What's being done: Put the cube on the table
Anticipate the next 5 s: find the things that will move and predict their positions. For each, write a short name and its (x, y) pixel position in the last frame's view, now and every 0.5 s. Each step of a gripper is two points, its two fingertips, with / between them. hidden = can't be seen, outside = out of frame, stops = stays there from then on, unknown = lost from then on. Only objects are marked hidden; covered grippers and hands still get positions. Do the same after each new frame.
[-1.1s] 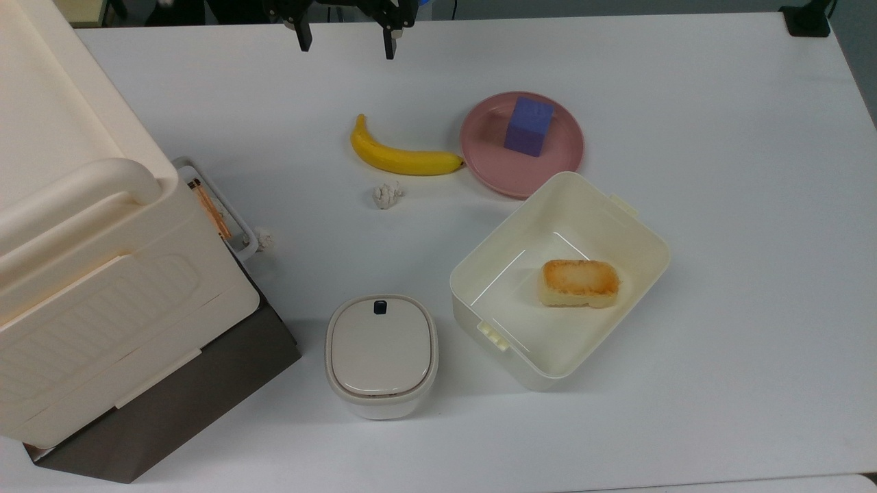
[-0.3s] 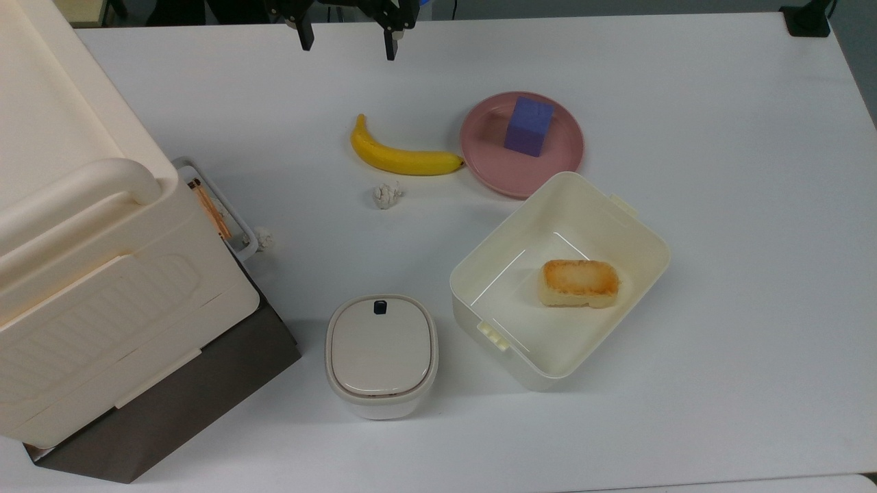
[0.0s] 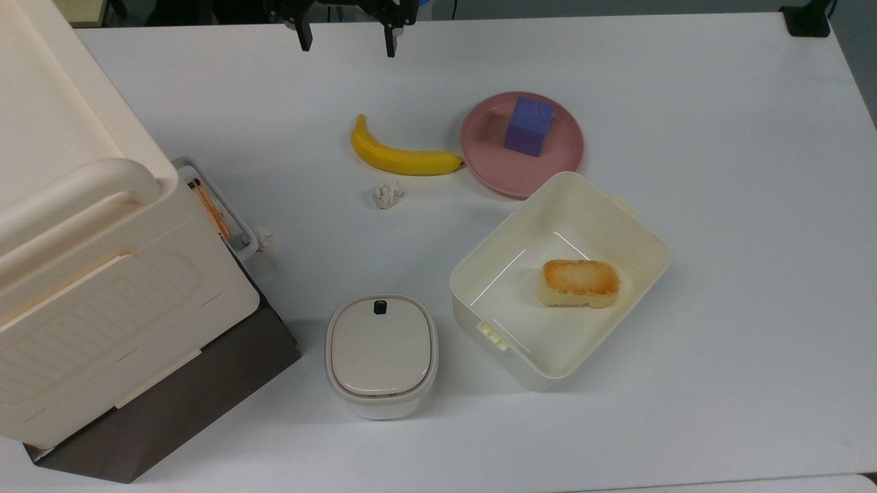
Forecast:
purple cube: (529, 126) (529, 126) (529, 126) (529, 126) (529, 126) (529, 126) (529, 126) (529, 126) (528, 127) (526, 133) (503, 146)
gripper: (311, 47)/(389, 53) (308, 44)/(385, 51) (324, 47)/(401, 52) (360, 47)/(432, 49) (423, 54)/(486, 49) (488, 56)/(545, 49) (509, 80)/(564, 80) (507, 107)/(557, 115) (502, 114)/(550, 123) (509, 121)/(537, 128) (489, 134)/(520, 145)

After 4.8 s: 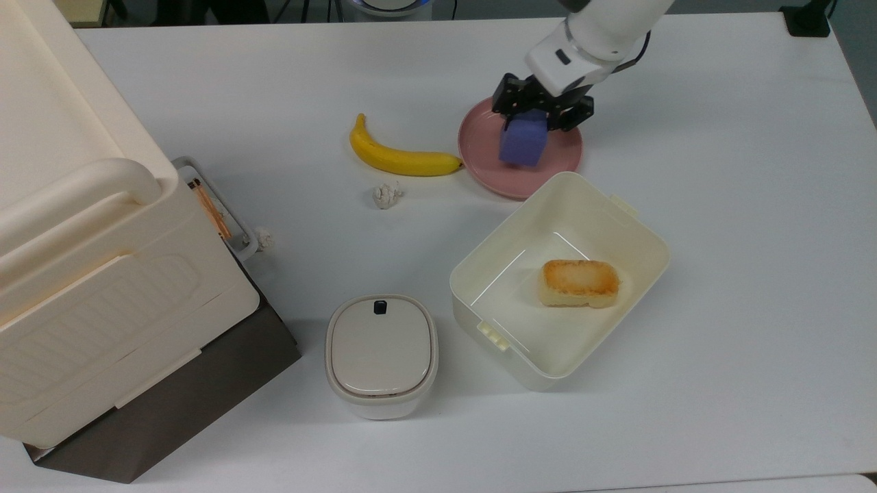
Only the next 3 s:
purple cube: (523, 138) (459, 162) (378, 192) (368, 258) (374, 269) stops
crumpled white paper ball: (388, 196) (388, 196) hidden (375, 179) (366, 181) stops
gripper: (505, 128)/(534, 136) (446, 148)/(477, 163) (370, 176)/(401, 196) (361, 167)/(414, 201) (340, 150)/(393, 189) (289, 53)/(352, 91) outside

